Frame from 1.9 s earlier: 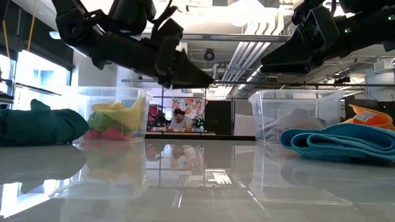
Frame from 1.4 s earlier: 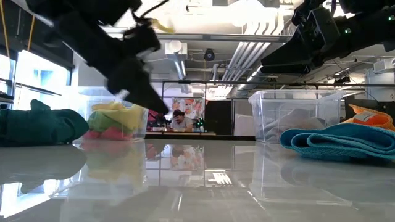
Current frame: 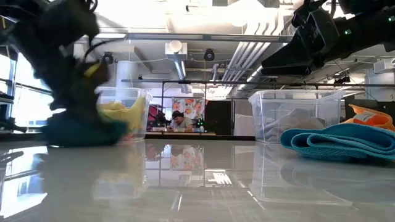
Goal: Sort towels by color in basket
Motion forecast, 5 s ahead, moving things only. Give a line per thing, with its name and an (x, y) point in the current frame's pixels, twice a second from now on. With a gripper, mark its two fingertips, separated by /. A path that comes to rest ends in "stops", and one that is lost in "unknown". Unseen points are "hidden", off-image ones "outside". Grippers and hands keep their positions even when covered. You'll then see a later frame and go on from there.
dark green cloth: (84, 130) (154, 79) (184, 51) (206, 45) (206, 49) (232, 50) (267, 49) (288, 80) (292, 103) (285, 109) (278, 116)
robot's left gripper: (104, 131)/(104, 131) (172, 56)/(172, 56) (188, 38)/(188, 37) (215, 29)/(215, 27) (217, 35)/(216, 34) (216, 70)/(217, 62) (208, 98)/(212, 93) stops
robot's right gripper: (263, 65)/(262, 72) (262, 62)/(261, 69) (260, 44)/(257, 53) (245, 33)/(240, 42) (221, 30)/(220, 37) (226, 48)/(226, 48) (270, 35)/(270, 35) (287, 69)/(288, 69) (289, 90)/(290, 90) (285, 79)/(293, 80) (269, 63)/(274, 68)

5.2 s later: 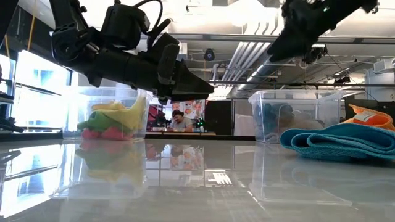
orange towel: (369, 125) (369, 125) (369, 125) (369, 125) (369, 127) (367, 131) (300, 126) (260, 120) stops
robot's left gripper: (208, 96)/(213, 91) (208, 96)/(213, 90) (208, 96)/(213, 90) (208, 96)/(213, 91) (208, 95)/(213, 90) (209, 93)/(213, 89) (219, 62)/(221, 60) (226, 66)/(228, 70) (223, 80)/(227, 78) (224, 82)/(228, 76) (240, 87)/(247, 81)
robot's right gripper: (269, 54)/(272, 60) (316, 71)/(316, 76) (345, 88)/(349, 90) (352, 111)/(356, 108) (351, 127)/(353, 124) (342, 146)/(342, 146) (276, 117)/(276, 117) (254, 87)/(254, 87) stops

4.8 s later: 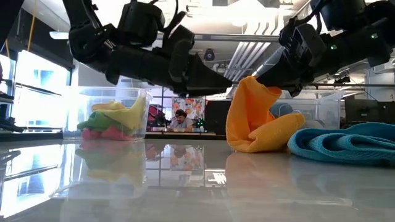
orange towel: (260, 120) (260, 120) (240, 121) (204, 124) (196, 128) (197, 132) (184, 108) (150, 71) (117, 81) (107, 93) (102, 100)
robot's left gripper: (227, 90)/(231, 84) (241, 109)/(251, 108) (233, 121)/(233, 122) (186, 101)/(186, 101) (194, 103)/(194, 105) (184, 138)/(186, 145) (174, 129)/(174, 129) (147, 48)/(147, 48) (113, 80)/(113, 80) (110, 94)/(112, 95) (104, 74)/(109, 77)
robot's right gripper: (253, 85)/(253, 86) (253, 86)/(253, 86) (253, 86)/(253, 88) (254, 88)/(255, 92) (255, 90)/(256, 94) (255, 90)/(256, 94) (255, 91)/(256, 95) (256, 101)/(257, 104) (253, 109)/(255, 111) stops

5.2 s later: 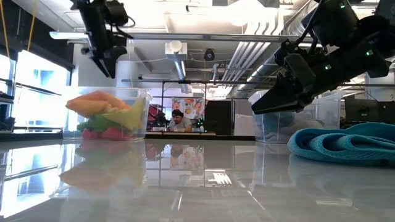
blue towel: (348, 144) (348, 144) (348, 144) (348, 144) (348, 144) (348, 144) (348, 144) (348, 144) (348, 144) (318, 143) (272, 136)
robot's left gripper: (108, 77)/(112, 78) (114, 105)/(114, 105) (116, 77)/(116, 77) (153, 52)/(153, 52) (173, 39)/(173, 39) (181, 31)/(181, 31) (180, 31)/(180, 31) (177, 47)/(177, 47) (178, 61)/(178, 61) (180, 66)/(180, 66) (201, 34)/(199, 31)
robot's right gripper: (253, 108)/(255, 111) (253, 108)/(255, 111) (253, 108)/(255, 111) (253, 108)/(255, 111) (252, 106)/(254, 109) (250, 101)/(251, 104) (277, 109)/(273, 108) (362, 101)/(351, 102) (376, 109)/(357, 107) (333, 151)/(325, 150) (284, 130)/(285, 130)

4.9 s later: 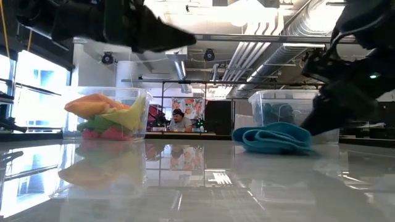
blue towel: (275, 138) (263, 130) (252, 121) (240, 113) (193, 87) (146, 60) (115, 72) (105, 90) (104, 91) (103, 92) (101, 99)
robot's left gripper: (195, 41)/(194, 39) (221, 44)/(221, 43) (248, 72)/(252, 72) (247, 93)/(249, 95) (218, 115)/(219, 116) (157, 41)/(158, 42) (123, 67)/(124, 67) (117, 79)/(125, 82) (113, 78)/(120, 81) (109, 71)/(119, 74) (111, 90)/(120, 91)
robot's right gripper: (293, 136)/(293, 135) (255, 89)/(255, 90) (249, 69)/(249, 69) (248, 65)/(248, 66) (261, 69)/(260, 73) (262, 74)/(263, 77) (263, 75)/(263, 78) stops

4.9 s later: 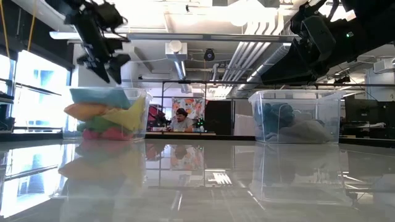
purple cloth: hidden hidden hidden hidden hidden hidden hidden hidden hidden (87, 132) (210, 95)
robot's left gripper: (109, 82)/(119, 83) (114, 108)/(122, 109) (118, 73)/(128, 71) (160, 19)/(160, 8) (162, 60)/(160, 56) (89, 66)/(80, 48) outside outside outside (108, 123)/(106, 125) (216, 73)/(217, 73)
robot's right gripper: (262, 78)/(264, 81) (262, 78)/(264, 81) (263, 80)/(264, 83) (264, 81)/(265, 84) (264, 81)/(265, 84) (272, 94)/(272, 93) (296, 99)/(298, 97) (265, 75)/(266, 75) (265, 75)/(266, 76) (265, 73)/(266, 77) (264, 80)/(264, 84)

